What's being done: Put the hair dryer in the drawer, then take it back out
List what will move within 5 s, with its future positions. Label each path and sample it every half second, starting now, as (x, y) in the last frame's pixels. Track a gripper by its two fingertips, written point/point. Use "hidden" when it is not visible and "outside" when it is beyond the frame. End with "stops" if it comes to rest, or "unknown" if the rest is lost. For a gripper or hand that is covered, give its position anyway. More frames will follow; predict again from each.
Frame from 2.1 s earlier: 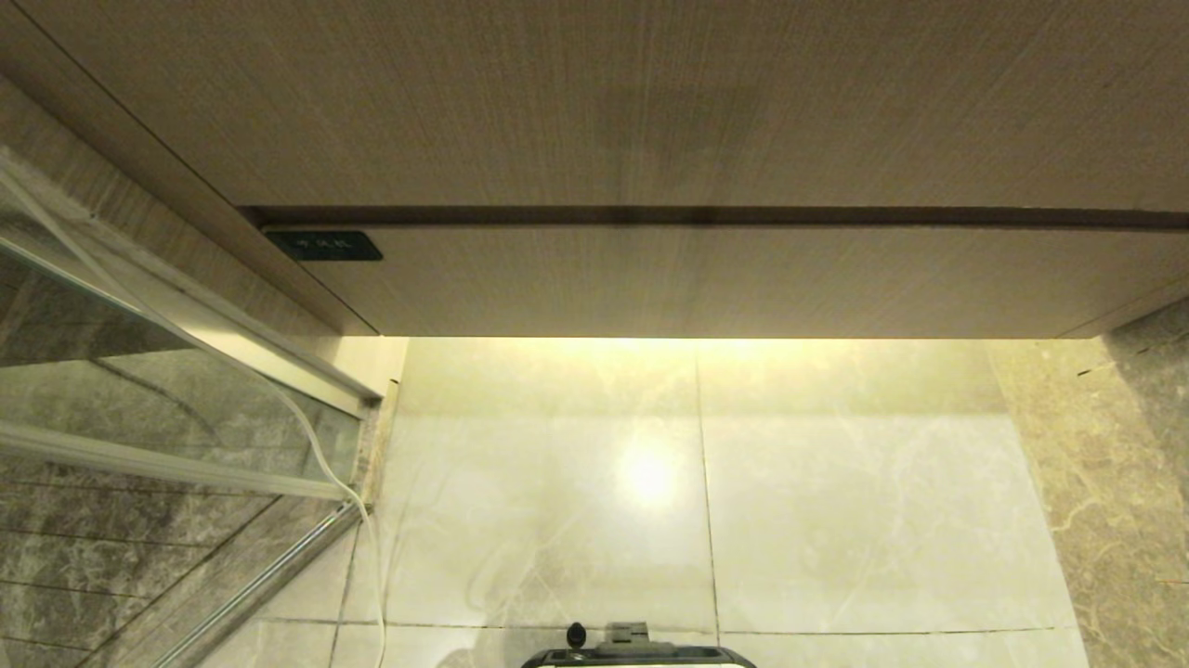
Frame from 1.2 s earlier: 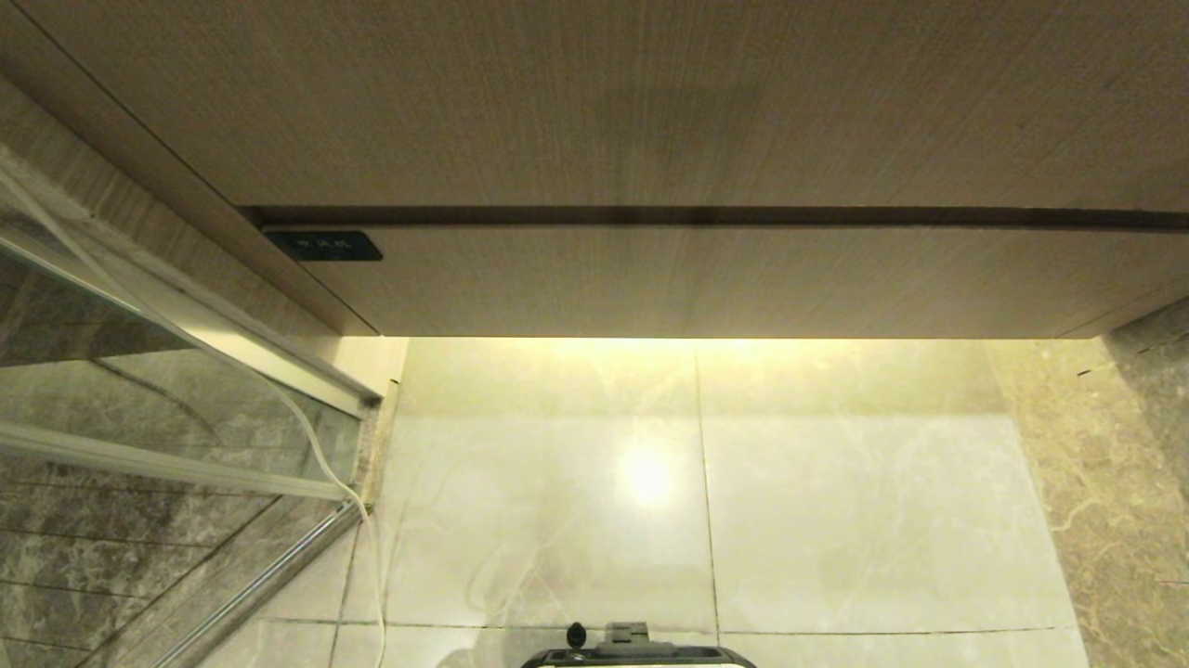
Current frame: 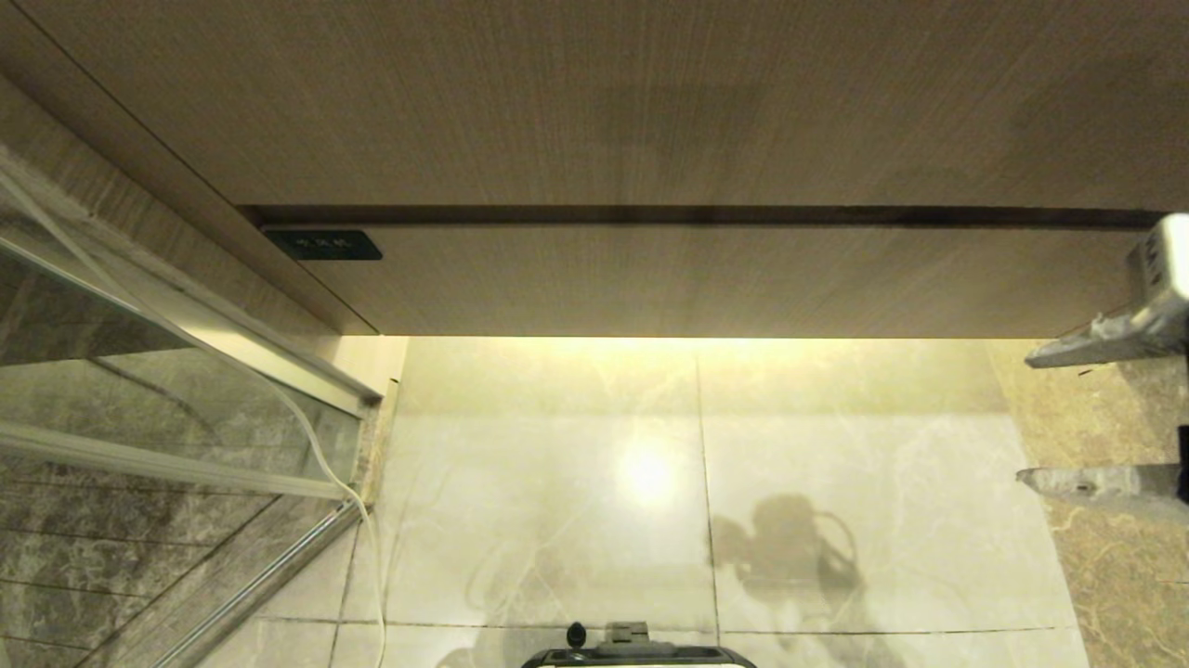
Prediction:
wooden drawer: (728, 276) (728, 276) (728, 276) (728, 276) (728, 276) (728, 276) (728, 276) (728, 278) (730, 302) (732, 326) (734, 345)
robot's right gripper: (1015, 470)/(1023, 350) (855, 379)/(889, 254) (829, 368)/(846, 244) (820, 336)/(838, 220) (817, 326)/(837, 215) (817, 311)/(840, 203) (823, 309)/(847, 206) (832, 326)/(855, 229) (859, 360)/(884, 265) (885, 403)/(905, 304) (970, 471)/(989, 354)

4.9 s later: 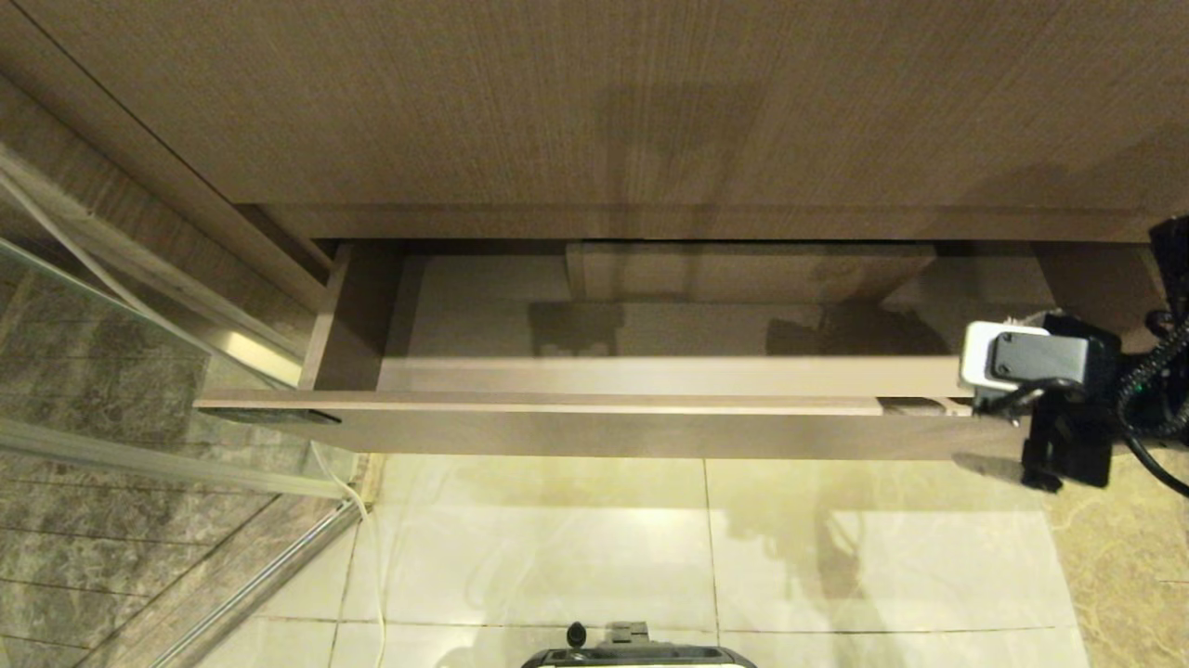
wooden drawer: (734, 345) (734, 345) (734, 357) (735, 376) (737, 415) (739, 448) (739, 464) (739, 468) (739, 471) (739, 477) (728, 481)
robot's right gripper: (948, 450)/(969, 337) (1134, 614)/(1164, 458) (1175, 585)/outside outside outside outside stops

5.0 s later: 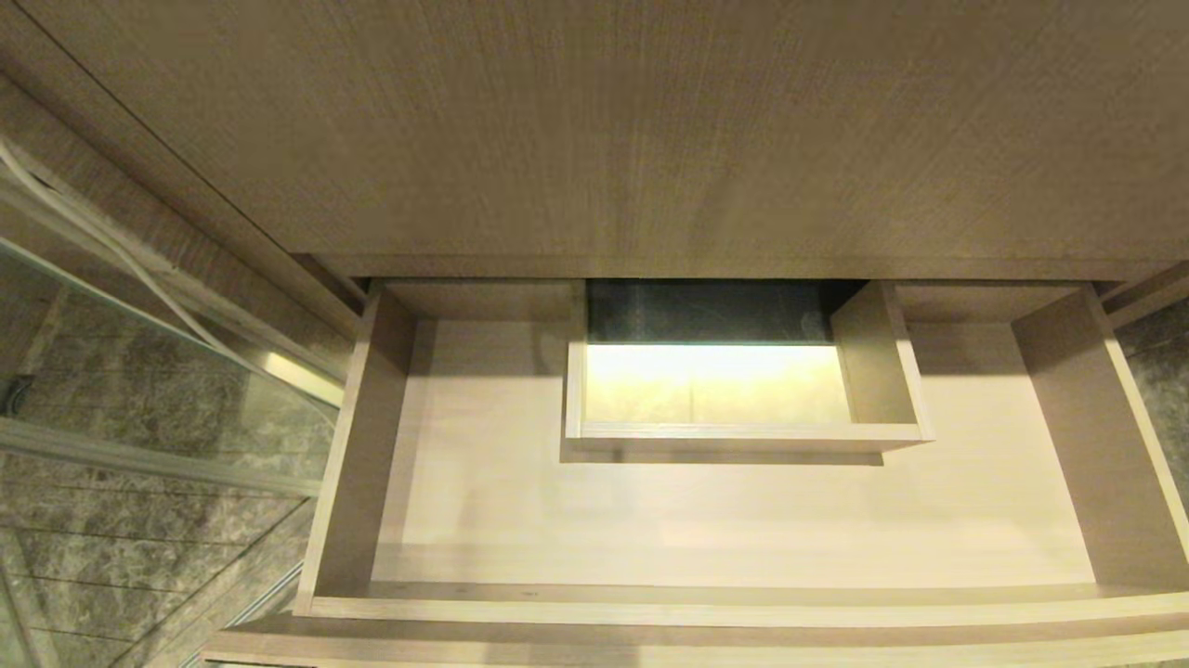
wooden drawer: (728, 481) (726, 484) (723, 487) (720, 491) (715, 496) (710, 497) (712, 498) (711, 499) (677, 496) (647, 496) (631, 510)
white hair dryer: hidden hidden hidden (1184, 40) (1173, 105) (1152, 138) (1146, 148) (1136, 156) (1065, 132) (1000, 113) (959, 110)

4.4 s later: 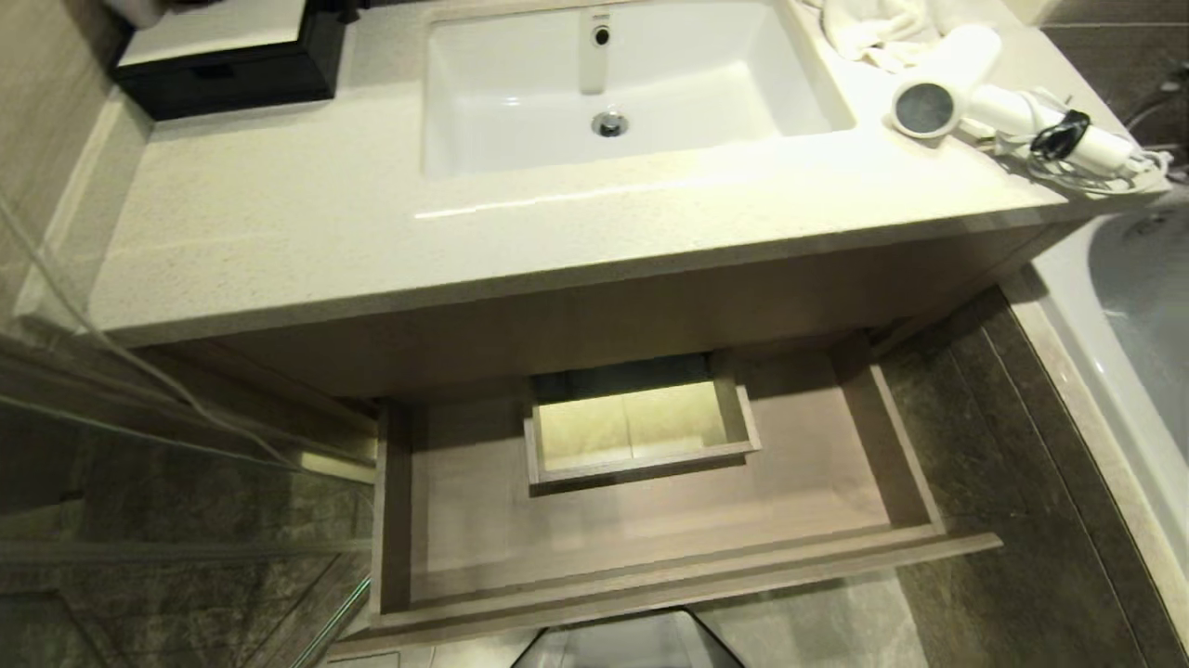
wooden drawer: (650, 494) (635, 507) (619, 521) (624, 556) (628, 594) (632, 625) stops
white hair dryer: (1009, 113) (967, 111) (925, 108) (946, 150) (974, 209) (1003, 266) stops
robot's right gripper: outside outside outside outside outside outside outside outside outside outside (1143, 409)/(1157, 277)

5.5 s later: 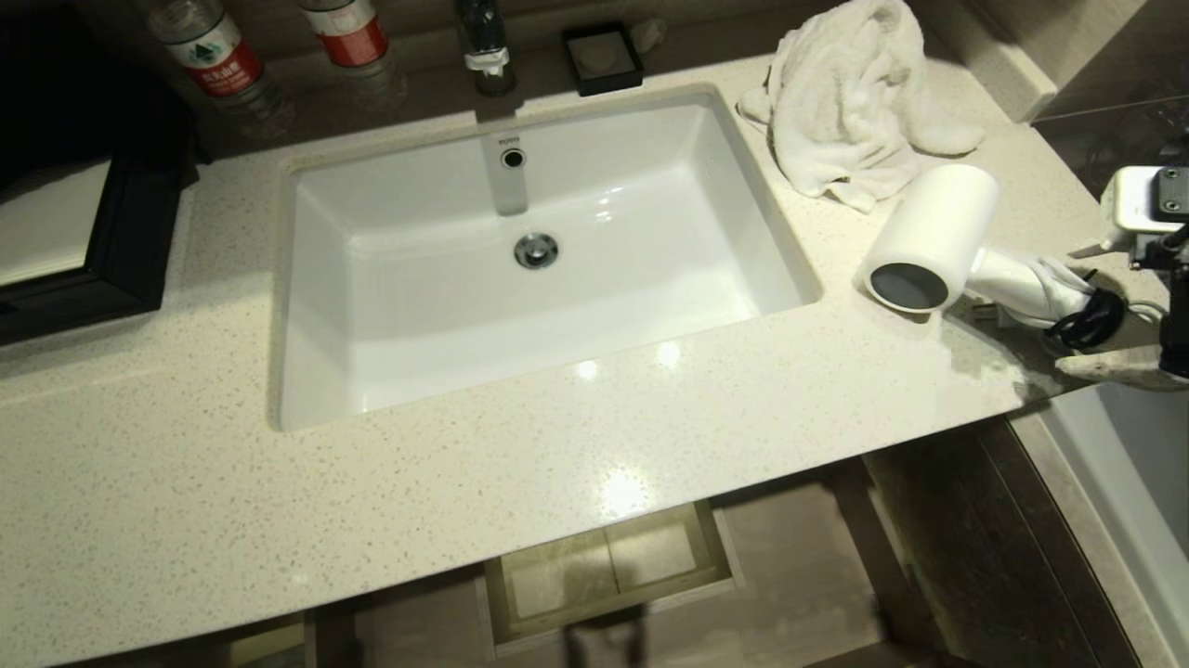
wooden drawer: (632, 631) (632, 631) (632, 631) (632, 631) (632, 631) (629, 612) (625, 578) (619, 540) (614, 502) (609, 464) (607, 446)
white hair dryer: (1005, 273) (1005, 273) (1007, 269) (1025, 262) (1088, 274) (1151, 289) (1168, 269) (1176, 260) hidden hidden hidden
robot's right gripper: (1061, 357)/(1079, 242) (1028, 359)/(1045, 253) (1015, 333)/(1027, 265) (1035, 318)/(1049, 267) (1101, 330)/(1131, 278) outside outside outside outside outside outside

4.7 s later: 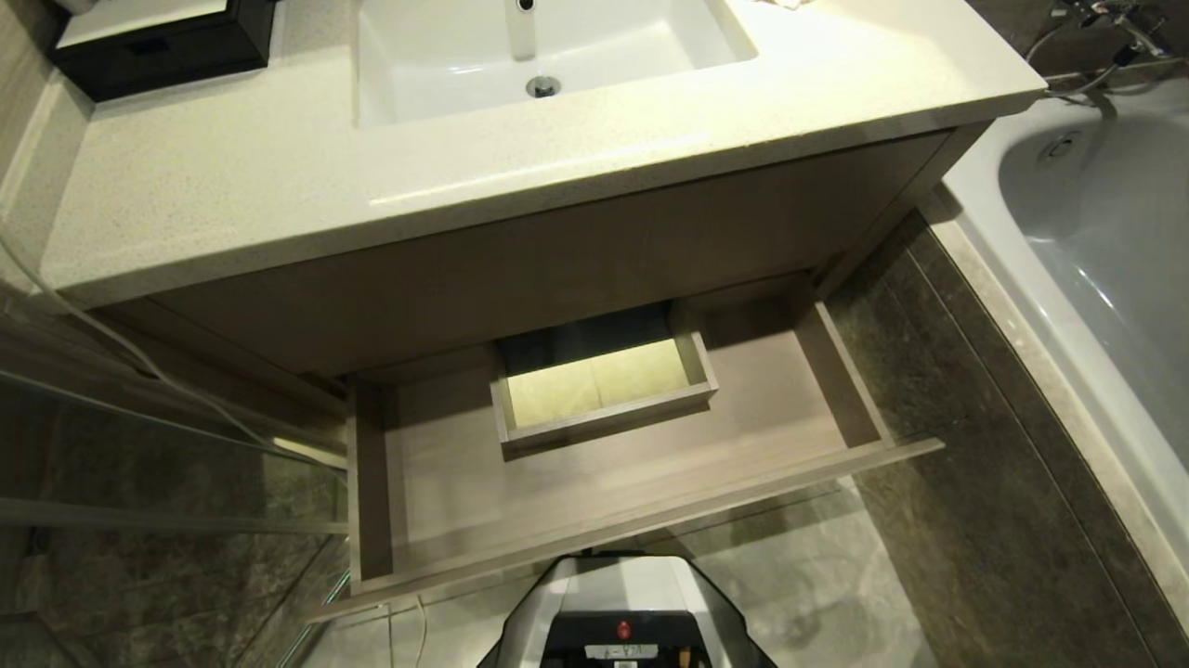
white hair dryer: hidden hidden hidden hidden hidden hidden (1185, 393) (1183, 351) (1169, 294) (1096, 270) (1003, 295)
robot's right gripper: outside outside outside outside outside outside outside outside outside (1084, 320)/(1127, 295) (962, 326)/(991, 302)

